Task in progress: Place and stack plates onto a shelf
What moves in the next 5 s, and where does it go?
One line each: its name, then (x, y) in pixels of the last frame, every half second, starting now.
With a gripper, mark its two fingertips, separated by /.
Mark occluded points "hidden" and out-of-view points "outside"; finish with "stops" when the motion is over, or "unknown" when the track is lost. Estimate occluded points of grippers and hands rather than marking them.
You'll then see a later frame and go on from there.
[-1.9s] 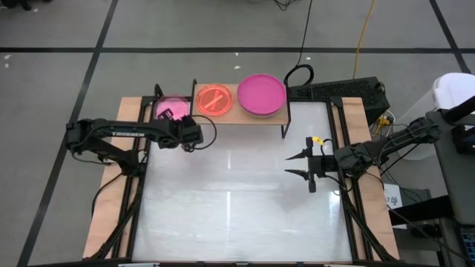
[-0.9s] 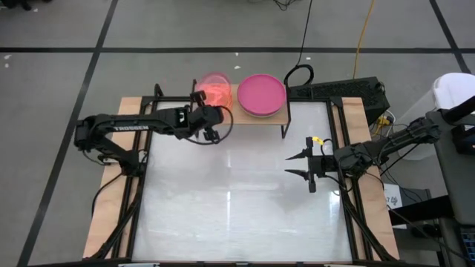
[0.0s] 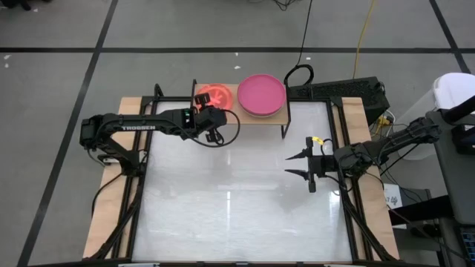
robot's left gripper: (217, 109)/(218, 113) (213, 106)/(215, 110) (199, 108)/(201, 112) (195, 115)/(197, 120) (188, 124)/(190, 128) (185, 124)/(187, 128) (165, 113)/(167, 117) (172, 122)/(174, 127) (172, 124)/(174, 128) (178, 131)/(180, 135) (176, 128)/(179, 132)
robot's right gripper: (285, 169)/(285, 160) (286, 169)/(285, 160) (303, 160)/(303, 150) (319, 150)/(319, 141) (321, 146)/(322, 137) (312, 151)/(313, 142) (316, 139)/(318, 135) (315, 145)/(316, 145) (313, 147)/(313, 147) (308, 152)/(308, 151) (304, 154)/(304, 154)

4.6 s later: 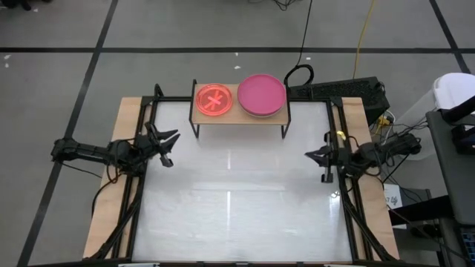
robot's left gripper: (179, 131)/(180, 135) (175, 127)/(177, 131) (175, 134)/(176, 136) (180, 142)/(180, 144) (182, 146)/(182, 147) (184, 150)/(185, 152) (181, 138)/(181, 140) (175, 130)/(176, 131) (186, 164)/(186, 166) (184, 175)/(184, 177) (188, 171)/(188, 173)
robot's right gripper: (306, 153)/(306, 153) (304, 153)/(304, 153) (305, 153)/(305, 153) (305, 158)/(305, 158) (300, 161)/(300, 161) (299, 162)/(299, 162) (302, 144)/(302, 144) (305, 140)/(305, 140) (301, 177)/(301, 177) (306, 188)/(306, 188) (303, 182)/(303, 182)

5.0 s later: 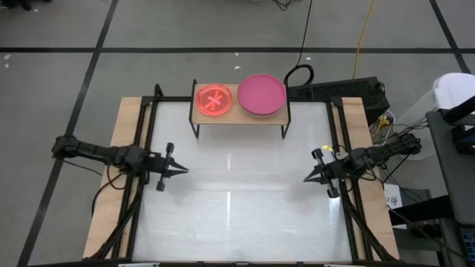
robot's left gripper: (188, 171)/(188, 173) (190, 170)/(190, 171) (190, 169)/(190, 170) (188, 163)/(188, 165) (183, 159)/(183, 161) stops

